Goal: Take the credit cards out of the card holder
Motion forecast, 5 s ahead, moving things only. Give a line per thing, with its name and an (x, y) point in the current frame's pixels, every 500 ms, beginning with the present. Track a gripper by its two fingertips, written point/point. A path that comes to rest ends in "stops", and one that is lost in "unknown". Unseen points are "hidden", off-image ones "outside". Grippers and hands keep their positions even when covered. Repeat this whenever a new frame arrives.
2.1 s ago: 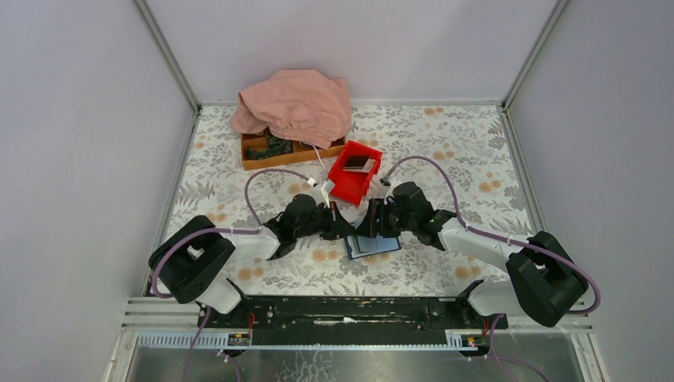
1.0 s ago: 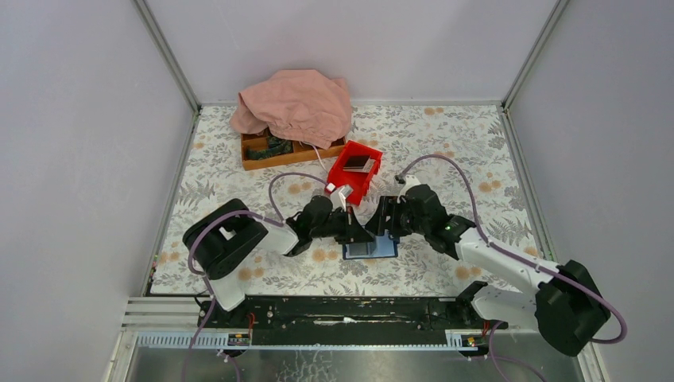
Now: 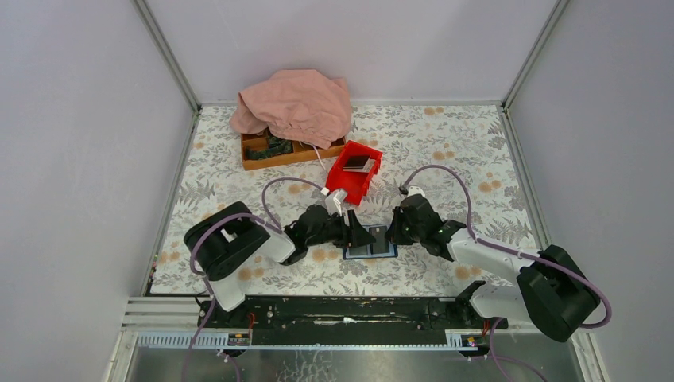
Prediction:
black credit card: (380, 242) (380, 242) (379, 242) (377, 241) (375, 241) (374, 239) (364, 236) (356, 228) (354, 217) (357, 216) (360, 214)
robot's left gripper: (365, 240)/(376, 240) (368, 238)/(379, 238) (372, 239)/(379, 238) (374, 239)/(374, 238) (371, 239)/(371, 239) (370, 239)/(370, 239) (361, 235)/(361, 235) (352, 228)/(352, 228) (349, 213)/(349, 213) (355, 210)/(355, 210) (354, 215)/(354, 215)
robot's right gripper: (387, 235)/(387, 235) (388, 238)/(388, 238) (385, 239)/(385, 239) (385, 238)/(385, 238) (384, 238)/(384, 238) (384, 237)/(384, 237) (383, 236)/(383, 236) (384, 236)/(384, 236) (373, 229)/(382, 225) (368, 233)/(372, 227) (369, 225)/(371, 222)

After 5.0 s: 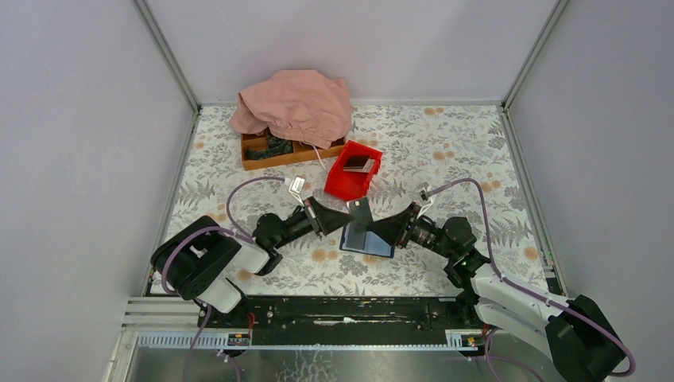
black credit card: (360, 214) (363, 201) (366, 189) (359, 209) (358, 216) (357, 222) (357, 224) (359, 222) (364, 203) (356, 156) hidden
robot's left gripper: (354, 215)/(354, 215) (352, 214)/(353, 214) (329, 205)/(330, 205) (335, 201)/(340, 205) (341, 206)/(343, 210) (339, 206)/(338, 210) (343, 215)/(343, 216) (348, 217)/(348, 217) (353, 195)/(353, 195) (348, 153)/(348, 153) (357, 160)/(357, 160)
robot's right gripper: (369, 225)/(371, 223) (370, 220)/(370, 220) (375, 189)/(375, 189) (370, 221)/(370, 221) (369, 225)/(369, 225) (370, 227)/(370, 227) (369, 227)/(369, 227) (370, 227)/(370, 227) (392, 198)/(398, 197) (403, 213)/(409, 213) (404, 211)/(410, 211)

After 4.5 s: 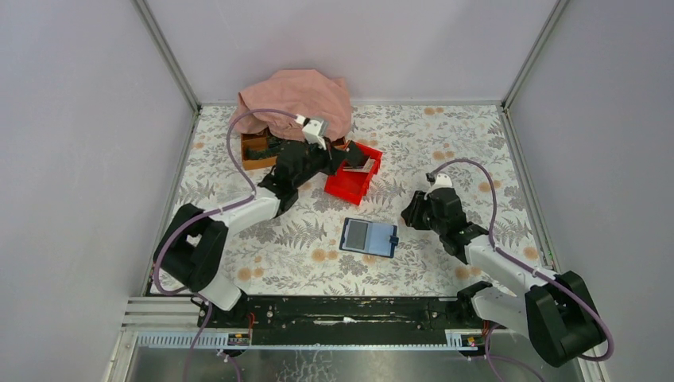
robot's left gripper: (348, 153)/(348, 153) (357, 160)/(357, 160) (356, 157)/(356, 157) (359, 156)/(359, 156) (357, 157)/(358, 158) (350, 148)/(360, 156) (345, 143)/(362, 151) (355, 199)/(355, 199) (361, 221)/(361, 221) (362, 227)/(363, 228) (351, 230)/(365, 233)
robot's right gripper: (403, 213)/(409, 213) (403, 211)/(409, 211) (403, 213)/(409, 213) (402, 214)/(408, 214) (402, 215)/(408, 216) (402, 217)/(407, 217) (401, 215)/(407, 215) (382, 214)/(387, 214) (371, 231)/(375, 231) (381, 232)/(385, 232) (380, 231)/(384, 231)

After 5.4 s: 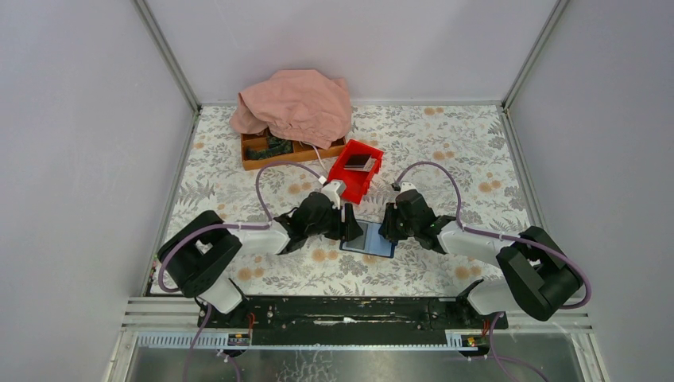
robot's left gripper: (349, 229)/(363, 232) (348, 228)/(362, 231) (350, 231)/(362, 234) (355, 231)/(366, 233) (356, 233)/(367, 234) (360, 233)/(374, 234) (364, 233)/(377, 234) (366, 234)/(376, 234) (366, 240)/(366, 240) stops
robot's right gripper: (380, 231)/(384, 231) (380, 231)/(384, 230) (380, 230)/(383, 230) (379, 229)/(383, 229) (380, 228)/(384, 228) (381, 227)/(385, 227) (394, 228)/(398, 228) (398, 217)/(404, 217) (383, 231)/(386, 231) (375, 232)/(382, 232) (373, 234)/(380, 234)

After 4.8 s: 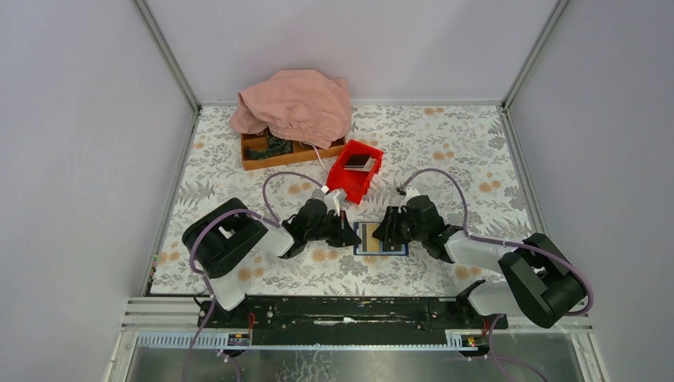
gold credit card: (371, 237) (372, 237) (373, 236) (375, 235) (378, 236) (379, 236) (381, 235) (385, 232) (381, 236) (374, 242) (373, 242)
robot's right gripper: (374, 234)/(381, 234) (373, 234)/(379, 234) (372, 232)/(377, 232) (367, 235)/(372, 235) (371, 237)/(377, 237) (379, 235)/(383, 235) (384, 234)/(384, 234) (393, 230)/(393, 230) (384, 234)/(384, 234) (377, 239)/(377, 239) (379, 238)/(379, 238)

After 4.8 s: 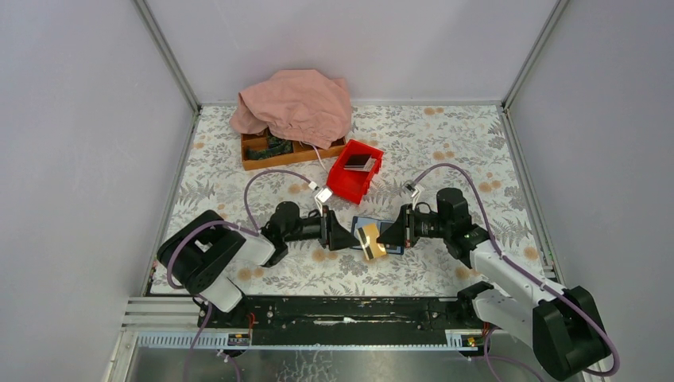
gold credit card: (373, 242) (372, 242) (372, 243) (372, 243) (373, 231) (368, 168) (343, 152) hidden hidden hidden hidden
robot's left gripper: (357, 238)/(361, 242) (356, 234)/(359, 237) (362, 230)/(363, 232) (363, 233)/(363, 233) (364, 226)/(364, 226) (358, 158)/(358, 158) (335, 148)/(335, 148) (340, 153)/(340, 153) (352, 150)/(352, 150) stops
robot's right gripper: (377, 239)/(377, 239) (378, 240)/(378, 240) (376, 241)/(376, 241) (376, 241)/(376, 241) (385, 224)/(392, 222) (399, 227)/(407, 227) stops

